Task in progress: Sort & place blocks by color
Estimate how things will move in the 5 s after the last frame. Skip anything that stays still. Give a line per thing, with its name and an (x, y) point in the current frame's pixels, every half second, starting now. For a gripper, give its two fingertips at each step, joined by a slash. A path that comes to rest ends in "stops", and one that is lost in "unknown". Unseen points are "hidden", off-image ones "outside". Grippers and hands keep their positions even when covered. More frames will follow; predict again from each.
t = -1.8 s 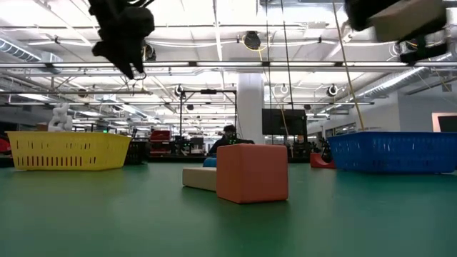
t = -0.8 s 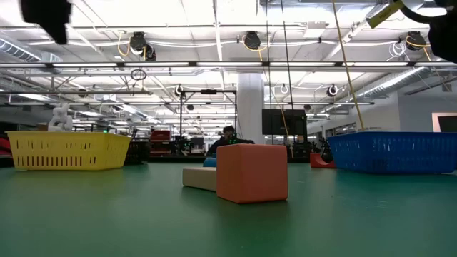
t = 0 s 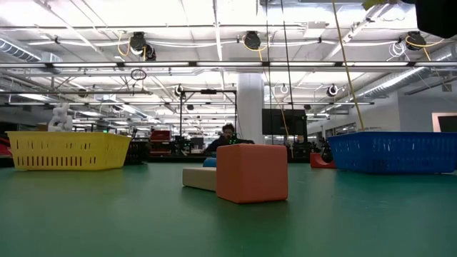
small red-orange block: hidden hidden hidden hidden hidden hidden hidden (213, 54) (214, 58) (216, 62) (218, 66)
robot's left gripper: outside outside outside outside outside outside (119, 82)/(122, 74) (212, 60)/(217, 51) (214, 66)/(219, 59) (215, 70)/(221, 63) (216, 77)/(221, 72)
robot's right gripper: outside outside outside outside outside outside/(422, 17) (268, 5)/(281, 36) (234, 30)/(245, 57) (227, 42)/(236, 66) (224, 53)/(233, 76) (221, 51)/(228, 72)

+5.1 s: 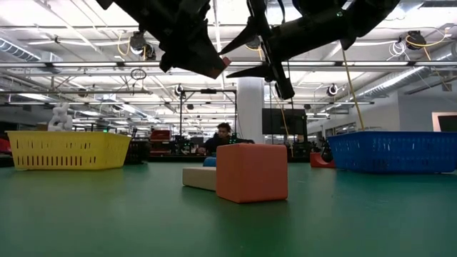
small red-orange block: (218, 67) (222, 64) (226, 66) (259, 75) hidden hidden hidden hidden hidden hidden hidden
robot's left gripper: (218, 76)/(223, 69) (223, 69)/(228, 63) (222, 69)/(228, 63) (221, 70)/(232, 58) (214, 79)/(223, 70) (208, 87)/(218, 79) (196, 107)/(208, 100) (195, 153)/(212, 147) (201, 153)/(219, 145) (204, 148)/(222, 141) (202, 159)/(229, 150)
robot's right gripper: (222, 53)/(228, 72) (222, 54)/(228, 71) (225, 61)/(226, 66) (251, 88)/(253, 92) (350, 85)/(353, 88) (372, 105)/(381, 112) (355, 84)/(367, 100) (317, 57)/(328, 79) (306, 51)/(316, 73) stops

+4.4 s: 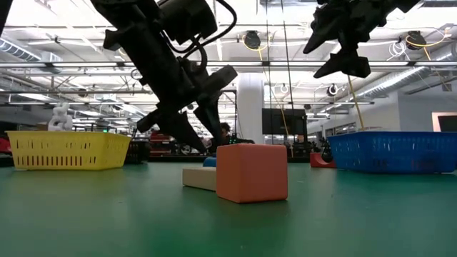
rounded blue block: (212, 164) (212, 164) (212, 164) (214, 161) (210, 87) (170, 79) hidden hidden hidden hidden hidden
robot's left gripper: (204, 150)/(222, 142) (201, 157)/(226, 148) (210, 172)/(231, 165) (218, 163)/(230, 157) (210, 89)/(219, 82) (152, 91)/(160, 90) (127, 119)/(135, 119) (124, 147)/(139, 144) (136, 113)/(152, 106) (150, 63)/(157, 44) (151, 34)/(155, 2)
robot's right gripper: (305, 50)/(315, 72) (305, 50)/(315, 72) (300, 45)/(310, 68) (299, 44)/(309, 67) (299, 43)/(308, 66) (296, 40)/(305, 63) (295, 39)/(304, 63) (290, 49)/(302, 69) stops

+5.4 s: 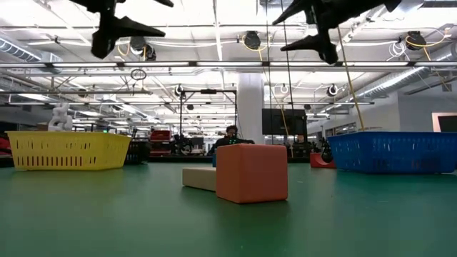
red arch block: (323, 161) (323, 161) (323, 161) (323, 161) (323, 161) (323, 161) (323, 160) (323, 159) (285, 77) (265, 27) (251, 18)
robot's left gripper: (166, 33)/(173, 5) outside (179, 11)/outside (179, 14)/outside (179, 19)/(187, 4) (179, 19)/(187, 4) (179, 19)/(187, 4) (178, 20)/(187, 6) (177, 30)/(187, 22) (196, 25)/(203, 10) (218, 29)/(225, 1)
robot's right gripper: (274, 24)/(282, 47) (270, 23)/(279, 42) (291, 83)/(305, 93) (301, 131)/(316, 136) (303, 137)/(318, 141) (308, 144)/(320, 147) (313, 161)/(327, 165) (318, 163)/(325, 165) (268, 69)/(270, 78) (255, 14)/(256, 23) outside/(227, 8)

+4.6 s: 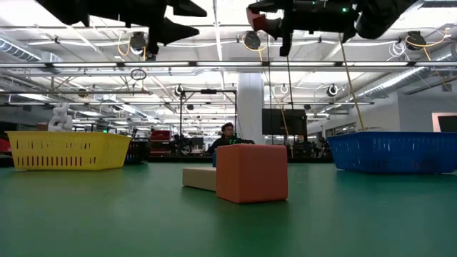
red arch block: (262, 20) (249, 17) (236, 14) (224, 12) (220, 19) (196, 37) (109, 84) (84, 111) (76, 133) hidden hidden
robot's left gripper: (200, 31)/(207, 13) (218, 28)/outside (222, 26)/outside (232, 21)/outside (232, 24)/(232, 11) (220, 50)/(221, 37) (106, 103)/(111, 94) (69, 133)/(74, 129) (61, 142)/(75, 133) (64, 134)/(83, 113) (129, 88)/(139, 57)
robot's right gripper: (251, 10)/(252, 19) outside/(224, 6) outside outside (214, 5)/(214, 23) (249, 50)/(255, 67) (235, 95)/(246, 108) (227, 126)/(239, 135) (228, 137)/(242, 144) (228, 131)/(243, 140) (226, 141)/(241, 149)

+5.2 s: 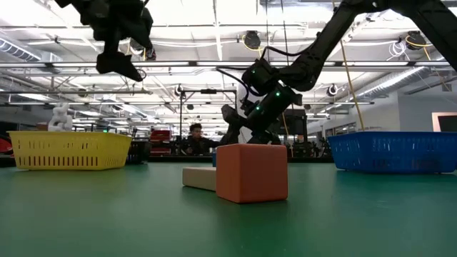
red cylinder block: hidden hidden hidden hidden hidden (212, 41) (210, 26) (209, 11) (208, 2) hidden (190, 28)
robot's left gripper: (142, 81)/(151, 50) (145, 82)/(152, 53) (139, 87)/(142, 62) (137, 91)/(140, 69) (173, 59)/(181, 53) (191, 22)/(199, 19) (205, 13)/(219, 8) (208, 11)/(218, 3) (210, 8)/(216, 5) (206, 8)/(214, 5) (193, 40)/(199, 36)
robot's right gripper: (227, 143)/(242, 151) (226, 143)/(242, 150) (223, 161)/(238, 164) (231, 156)/(239, 158) (211, 83)/(216, 90) (212, 20)/(214, 30) outside/(206, 10) outside/(206, 6) outside/(208, 14) (226, 1)/(223, 25) (239, 47)/(244, 70)

